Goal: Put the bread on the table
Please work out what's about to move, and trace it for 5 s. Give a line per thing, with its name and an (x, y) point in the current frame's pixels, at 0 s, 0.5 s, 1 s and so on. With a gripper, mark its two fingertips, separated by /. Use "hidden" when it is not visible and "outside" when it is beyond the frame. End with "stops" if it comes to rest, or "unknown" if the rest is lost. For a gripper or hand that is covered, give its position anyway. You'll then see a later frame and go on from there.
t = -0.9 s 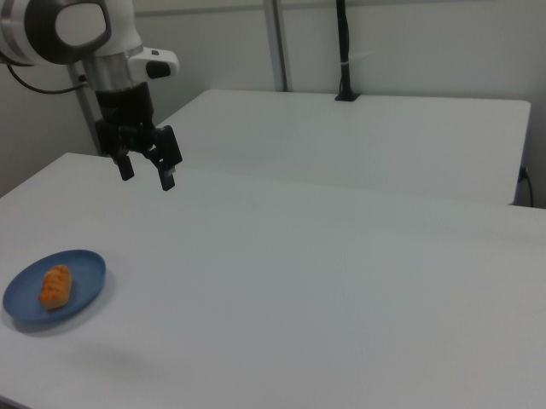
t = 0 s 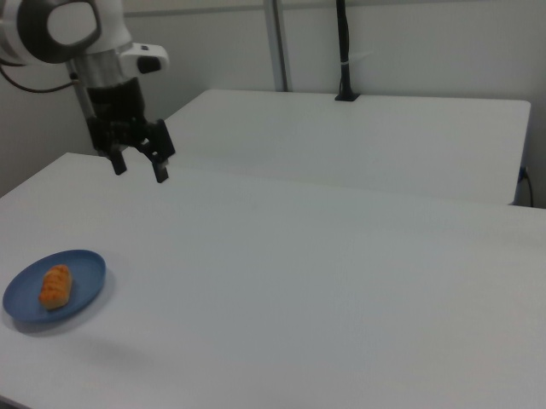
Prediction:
golden bread roll: (55, 287) (55, 287) (55, 287) (55, 287) (55, 287) (55, 288) (56, 288) (55, 283) (46, 244) (66, 217) (93, 193)
gripper: (163, 180)/(125, 173) (104, 171)/(64, 171) (67, 214)/(28, 215) (74, 251)/(36, 252) (67, 275)/(29, 274) (71, 286)/(34, 285) (62, 289)/(47, 288) (56, 286)/(52, 286) (46, 252)/(43, 252) (55, 198)/(52, 198) (91, 183)/(88, 182)

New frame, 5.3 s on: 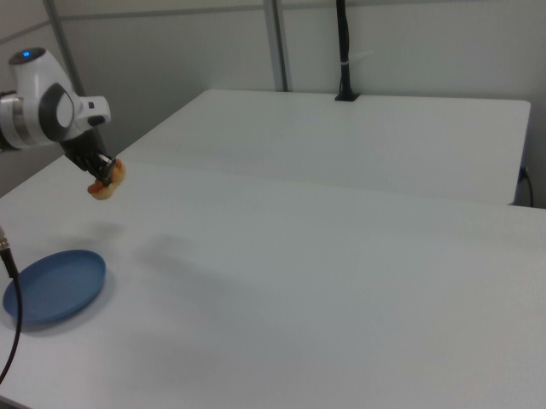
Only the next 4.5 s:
golden bread roll: (108, 180) (114, 192) (121, 204) (122, 212) (119, 216) stops
gripper: (108, 182)/(105, 182) (122, 200)/(119, 198) (137, 215)/(123, 210) (143, 214)/(116, 206) (143, 214)/(115, 206) (141, 200)/(113, 193) (162, 177)/(134, 171) (187, 172)/(156, 170) (201, 182)/(163, 176) (207, 192)/(167, 182)

